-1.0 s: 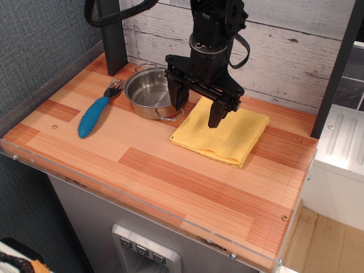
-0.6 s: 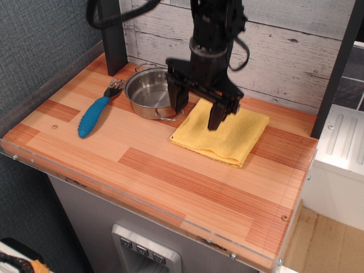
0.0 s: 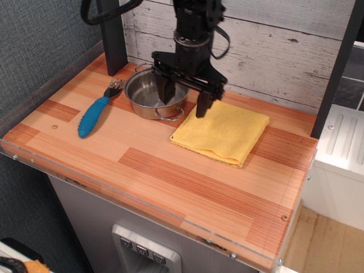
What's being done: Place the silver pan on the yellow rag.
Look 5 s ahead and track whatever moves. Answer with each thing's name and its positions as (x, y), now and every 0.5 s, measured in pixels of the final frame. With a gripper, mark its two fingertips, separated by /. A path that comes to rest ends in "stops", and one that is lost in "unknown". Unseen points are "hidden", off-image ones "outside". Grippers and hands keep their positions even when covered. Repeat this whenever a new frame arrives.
silver pan: (158, 93) (157, 93) (156, 93) (152, 92) (146, 88) (141, 85) (154, 82) (180, 97) (213, 102) (226, 106) (229, 113)
black gripper: (165, 104)/(199, 117) (161, 94)/(193, 105) (159, 97)/(190, 106) (163, 100)/(185, 108) (166, 102)/(177, 107) (162, 98)/(171, 103) (175, 97)/(184, 101) (202, 113)/(210, 119) (235, 123)/(243, 129) (245, 129)/(253, 135) (247, 135)/(255, 142)

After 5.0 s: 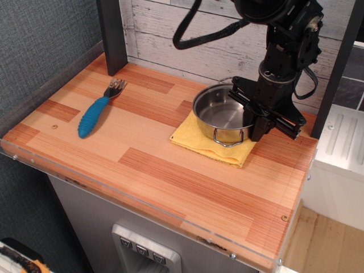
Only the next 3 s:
silver pan: (229, 113) (226, 116) (221, 121) stops
black gripper: (247, 135)/(255, 142) (244, 138)/(252, 145) (239, 143)/(247, 150) (229, 133)/(254, 148) (225, 111)/(260, 131) (199, 99)/(234, 118) (148, 90)/(185, 104)

